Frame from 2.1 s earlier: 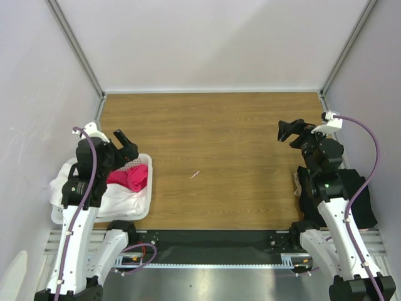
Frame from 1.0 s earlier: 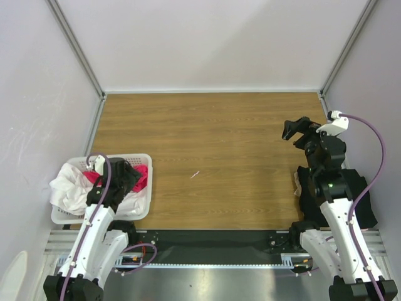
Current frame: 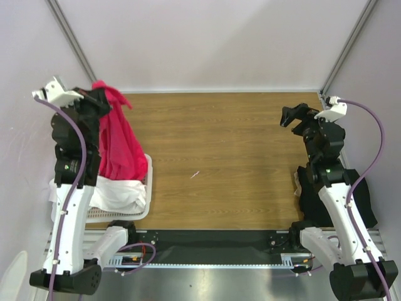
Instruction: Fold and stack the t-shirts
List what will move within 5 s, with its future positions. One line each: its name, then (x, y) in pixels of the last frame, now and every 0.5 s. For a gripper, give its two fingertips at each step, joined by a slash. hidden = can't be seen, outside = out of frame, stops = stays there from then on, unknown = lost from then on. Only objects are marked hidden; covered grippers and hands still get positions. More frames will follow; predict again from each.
pink t-shirt: (119, 141) (124, 98) (176, 130) (212, 173) (210, 174) (210, 174) (210, 174) (211, 173) (213, 172) (218, 170) (231, 166)
robot's left gripper: (101, 86)/(101, 86) (93, 14)/(93, 14) (209, 84)/(209, 84) (259, 157)/(265, 165) (209, 131)/(229, 138) (145, 143)/(166, 137) (141, 150)/(162, 144) (141, 149)/(162, 143) (141, 148)/(162, 143) (151, 147)/(172, 144) (156, 151)/(177, 149)
robot's right gripper: (285, 107)/(306, 114) (291, 107)/(312, 116) (309, 112)/(328, 127) (311, 124)/(331, 139) (267, 131)/(286, 136) (230, 153)/(246, 151) (230, 158)/(244, 156) (230, 156)/(237, 155) (242, 148)/(242, 148) (270, 143)/(270, 143) (285, 143)/(285, 143)

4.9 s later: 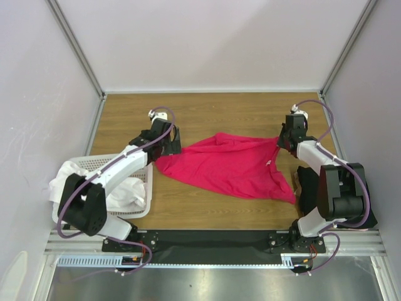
robot's left gripper: (156, 150)/(176, 148) (161, 145)/(180, 144) (168, 145)/(182, 144) (172, 143)/(173, 143) (153, 132)/(154, 131) (145, 140)/(163, 134) (144, 117)/(165, 112) (138, 123)/(158, 118) (138, 125)/(158, 121) stops
robot's right gripper: (283, 142)/(283, 142) (289, 146)/(289, 146) (292, 149)/(292, 149) (293, 149)/(293, 149) (298, 148)/(298, 148) (284, 142)/(298, 149) (248, 107)/(264, 109) (231, 126)/(244, 126) (232, 130)/(239, 130) (235, 121)/(235, 121) (230, 124)/(239, 124)

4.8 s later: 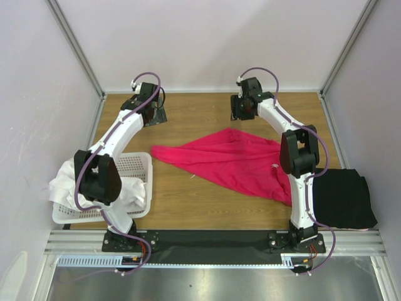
pink t-shirt: (236, 164) (236, 164) (236, 163) (238, 158) (243, 155) (244, 154) (244, 154) (242, 143) (239, 132) (227, 126) (221, 131)
robot's left gripper: (138, 125)/(158, 121) (138, 130)/(158, 125) (140, 132)/(160, 127) (147, 137)/(167, 131) (158, 136)/(174, 129) (165, 131)/(178, 124) (168, 128)/(180, 122) (175, 124)/(175, 124) (170, 97)/(170, 97) (160, 97)/(160, 97) (130, 100)/(130, 100)
robot's right gripper: (231, 120)/(241, 119) (229, 130)/(237, 130) (236, 129)/(236, 129) (252, 110)/(252, 110) (256, 110)/(256, 110) (261, 109)/(261, 109) (259, 110)/(259, 110) (259, 109)/(259, 109) (267, 92)/(267, 92) (293, 71)/(293, 71) (328, 72)/(328, 72)

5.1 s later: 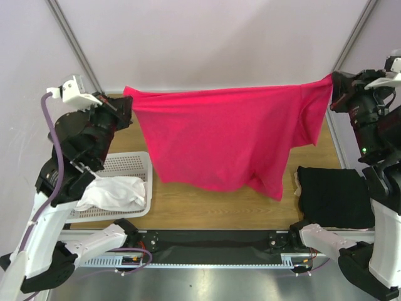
pink t-shirt: (222, 135) (221, 162) (222, 161) (221, 157) stops
robot's left gripper: (130, 96)/(130, 96) (157, 110)/(157, 110) (165, 119)/(165, 119) (159, 115)/(159, 115) (157, 118)/(157, 118) (157, 117)/(157, 117) (157, 117)/(157, 117) (157, 117)/(157, 117) (157, 117)/(157, 117) (157, 117)/(157, 117) (156, 126)/(156, 126)
robot's right gripper: (335, 70)/(335, 70) (291, 97)/(291, 97) (267, 106)/(267, 106) (242, 99)/(245, 98) (248, 103)/(265, 105) (258, 117)/(271, 121) (261, 119)/(270, 122) (265, 115)/(265, 115) (266, 104)/(266, 104) (260, 113)/(273, 116) (258, 133)/(269, 137)

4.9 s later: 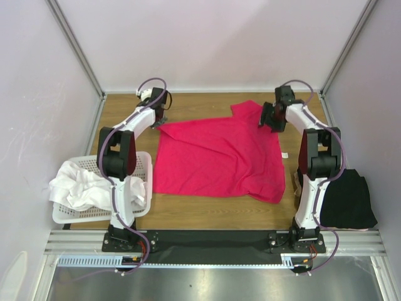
pink t-shirt: (222, 155) (222, 156) (222, 168) stops
robot's left gripper: (156, 125)/(156, 125) (157, 133)/(157, 133) (156, 142)/(156, 142) (160, 138)/(161, 137) (149, 130)/(167, 122) (151, 147)/(164, 137) (151, 154)/(160, 144) (146, 150)/(153, 141) (150, 148)/(154, 143) (150, 151)/(155, 145) (153, 147)/(153, 147)
robot's right gripper: (259, 127)/(271, 131) (261, 155)/(271, 158) (263, 182)/(273, 185) (265, 130)/(276, 135) (263, 128)/(274, 132) stops

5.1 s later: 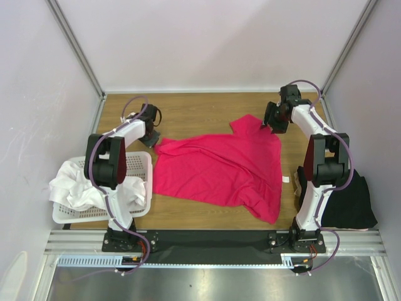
pink t-shirt: (222, 169) (222, 168) (222, 168) (222, 167) (222, 167) (222, 167) (222, 163) (221, 154) (224, 121) (228, 95) (247, 113)
robot's left gripper: (153, 145)/(153, 145) (157, 122)/(157, 122) (161, 121)/(161, 121) (161, 119)/(161, 119) (161, 120)/(161, 120) (162, 120)/(162, 120) (162, 120)/(162, 120) (164, 107)/(164, 107) (160, 84)/(160, 84) (135, 68)/(135, 68) (92, 86)/(92, 86)
robot's right gripper: (261, 128)/(272, 132) (262, 121)/(273, 125) (260, 119)/(272, 122) (257, 119)/(269, 120) (259, 123)/(270, 125) (255, 123)/(265, 124) (260, 124)/(260, 124) (262, 114)/(262, 114) (283, 53)/(283, 53) (308, 37)/(308, 37) (385, 49)/(385, 49)

